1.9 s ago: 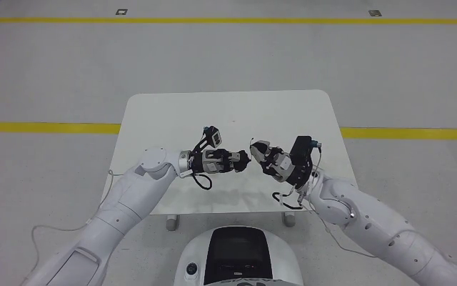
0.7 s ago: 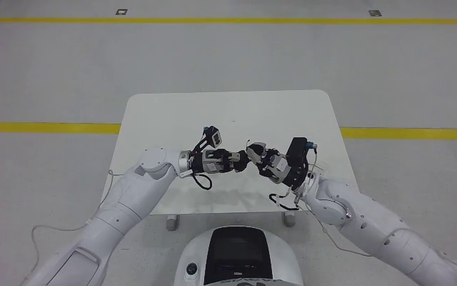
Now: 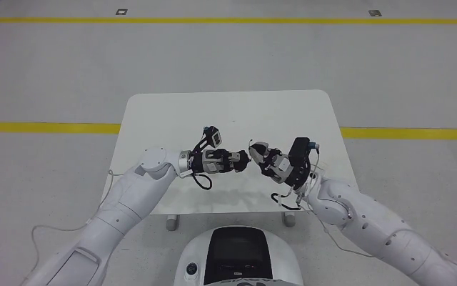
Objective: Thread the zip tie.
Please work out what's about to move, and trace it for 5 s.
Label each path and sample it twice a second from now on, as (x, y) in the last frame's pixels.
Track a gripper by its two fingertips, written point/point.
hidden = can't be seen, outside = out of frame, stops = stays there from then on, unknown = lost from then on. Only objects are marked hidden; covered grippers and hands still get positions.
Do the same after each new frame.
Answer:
black zip tie: (249, 150) (255, 155) (253, 150) (251, 144) (249, 140) (245, 137) (243, 137) (250, 141) (262, 146) (264, 143) (264, 139)
robot's left gripper: (248, 159)/(248, 159) (248, 159)/(248, 159) (248, 159)/(248, 159) (245, 150)/(245, 149) (244, 145)/(244, 145) (239, 142)/(239, 142) (237, 143)/(237, 142) (240, 145)/(240, 145) (257, 151)/(257, 151) (259, 150)/(259, 150) (260, 146)/(259, 146)
robot's right gripper: (248, 148)/(248, 148) (248, 155)/(260, 137) (256, 163)/(278, 130) (252, 164)/(268, 137) (254, 158)/(265, 139) (289, 118)/(283, 124) (328, 140)/(294, 154) (318, 151)/(283, 165) (315, 142)/(270, 161) (303, 143)/(261, 164) (300, 144)/(255, 165)

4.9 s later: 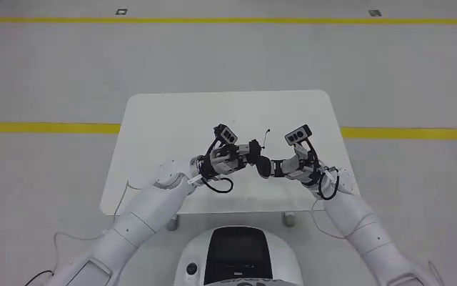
robot's right gripper: (299, 144)/(256, 166) (286, 147)/(257, 161) (275, 149)/(261, 155) (271, 148)/(261, 153) (271, 147)/(260, 152) (270, 147)/(260, 152) (268, 147)/(261, 150) (265, 148)/(264, 149) (268, 146)/(262, 148) (265, 147)/(264, 147) (264, 147)/(263, 147)

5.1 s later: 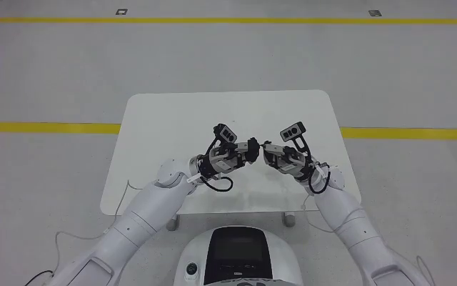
robot's right gripper: (264, 146)/(264, 147) (264, 145)/(263, 146) (263, 146)/(262, 146) (262, 147)/(262, 147) (261, 147)/(260, 147) (260, 148)/(259, 148) (257, 149)/(257, 149) (255, 150)/(255, 150) (269, 142)/(251, 154) (300, 137)/(275, 150) (308, 138)/(285, 147)

